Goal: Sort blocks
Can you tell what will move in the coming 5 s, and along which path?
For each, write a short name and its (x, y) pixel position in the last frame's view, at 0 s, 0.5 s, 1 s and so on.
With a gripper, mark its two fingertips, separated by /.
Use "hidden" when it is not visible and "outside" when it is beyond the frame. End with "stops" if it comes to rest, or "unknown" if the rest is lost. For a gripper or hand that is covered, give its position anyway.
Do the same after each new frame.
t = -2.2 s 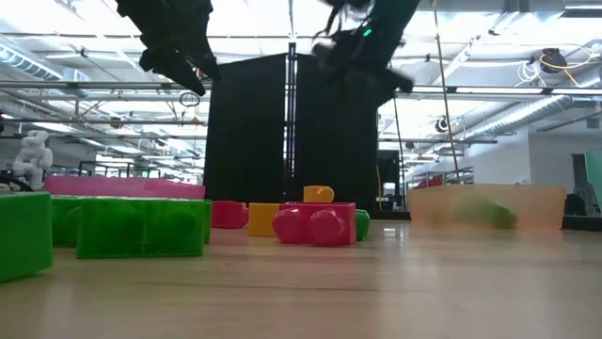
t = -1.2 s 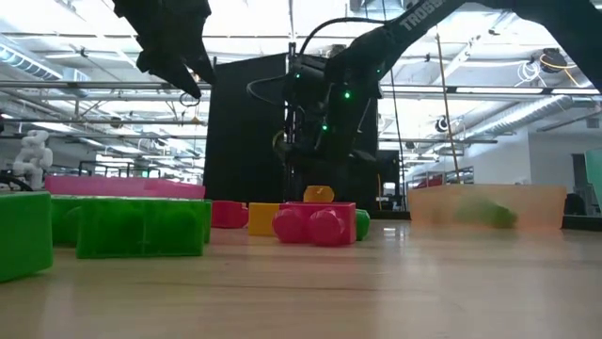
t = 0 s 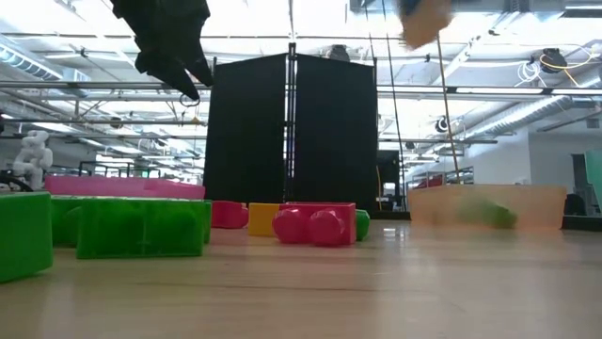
robot's right gripper: (403, 31)/(411, 38) outside outside outside outside/(508, 37) (294, 72)/(304, 88) (287, 164)/(286, 163) (289, 222)/(286, 213) (291, 208)/(287, 198) (288, 209)/(284, 197) (286, 245)/(286, 232)

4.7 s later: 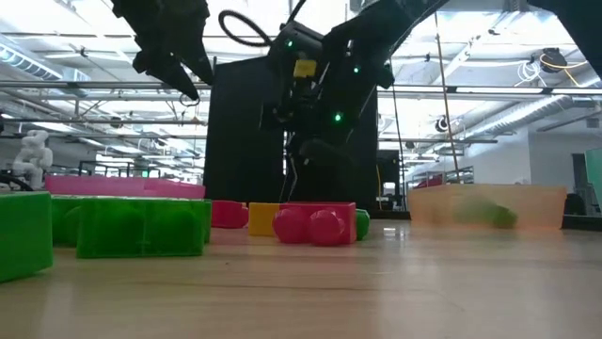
robot's left gripper: (196, 97)/(213, 84) (192, 104)/(211, 92) (192, 104)/(211, 92) (192, 104)/(210, 93) (193, 103)/(211, 92) (193, 104)/(211, 92) (193, 104)/(211, 92) (192, 104)/(210, 92) (192, 104)/(210, 92) (189, 106)/(206, 95) (186, 107)/(202, 98)
robot's right gripper: (286, 226)/(282, 211) (287, 245)/(288, 235) (289, 193)/(296, 191) (409, 59)/(410, 83) outside outside outside outside (395, 14)/(413, 48) (309, 106)/(326, 115) (296, 181)/(305, 176)

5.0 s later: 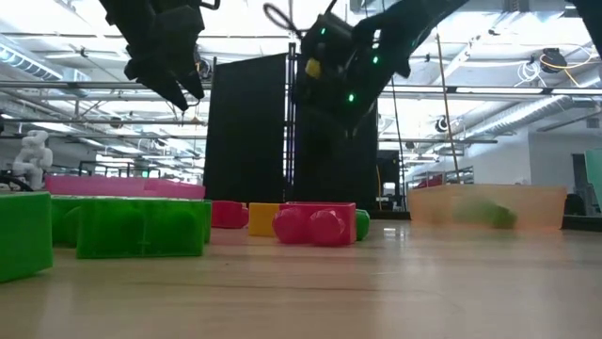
small red block: hidden hidden hidden (285, 144) (293, 33) hidden hidden hidden hidden hidden hidden
robot's left gripper: (186, 107)/(202, 98) (185, 108)/(201, 98) (186, 107)/(203, 97) (201, 98)/(219, 85) (254, 9)/outside outside outside outside outside outside outside
robot's right gripper: (296, 181)/(305, 176) (311, 229)/(316, 220) (315, 231)/(319, 228) (283, 155)/(290, 156) (282, 36)/(291, 43) outside outside outside outside outside outside

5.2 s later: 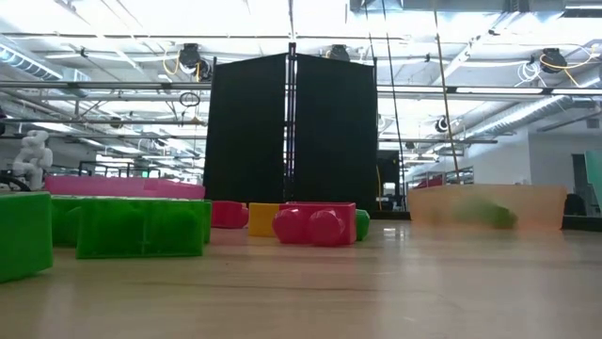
small red block: hidden hidden (224, 45) (149, 147) hidden hidden hidden hidden hidden hidden hidden
red block: (229, 215) (229, 215) (229, 215) (229, 215) (229, 215) (229, 215) (217, 214) (199, 213) (199, 213) (219, 210) (226, 195)
robot's left gripper: outside outside (237, 43)/(247, 36) (154, 144)/(174, 144) (178, 147)/(205, 132) (191, 78)/(209, 49) (182, 81)/(201, 53) stops
robot's right gripper: outside outside outside outside/(293, 1) (293, 42)/(301, 59) (212, 139)/(234, 150) (215, 223)/(242, 224) (201, 160)/(227, 169) (177, 173)/(207, 178) (180, 227)/(212, 227) (200, 241)/(216, 240)

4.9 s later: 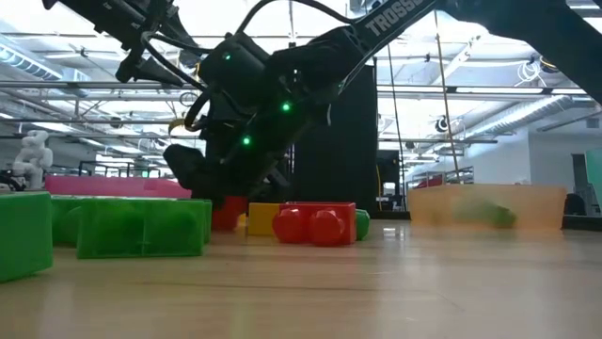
red block: (225, 212) (229, 130) hidden hidden hidden hidden hidden hidden hidden hidden hidden
robot's left gripper: (181, 83)/(200, 54) (184, 78)/(203, 49) (208, 25)/outside outside outside outside outside outside outside outside outside
robot's right gripper: (196, 241)/(217, 239) (198, 146)/(210, 149) outside outside outside outside outside stops

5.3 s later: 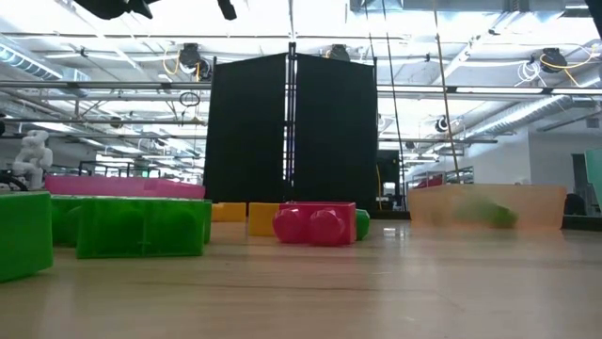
red block: hidden hidden hidden (197, 90) (167, 132) (150, 173) (159, 188) stops
red two-stud block: (315, 223) (315, 223) (315, 223) (315, 223) (315, 223) (315, 223) (315, 223) (315, 223) (316, 224) (325, 223) (350, 218)
small green block: (348, 224) (348, 224) (348, 224) (348, 224) (348, 224) (348, 224) (348, 224) (348, 224) (348, 224) (360, 223) (397, 220)
robot's left gripper: outside outside outside (232, 49)/(236, 40) (157, 131)/(168, 129) (138, 172)/(151, 173) (157, 170)/(184, 163) (176, 113)/(197, 95) (175, 108)/(195, 88) stops
robot's right gripper: outside outside outside outside outside outside outside/(339, 14) (303, 130)/(297, 139) (281, 159)/(288, 167) (288, 218)/(301, 212) (327, 259)/(334, 245)

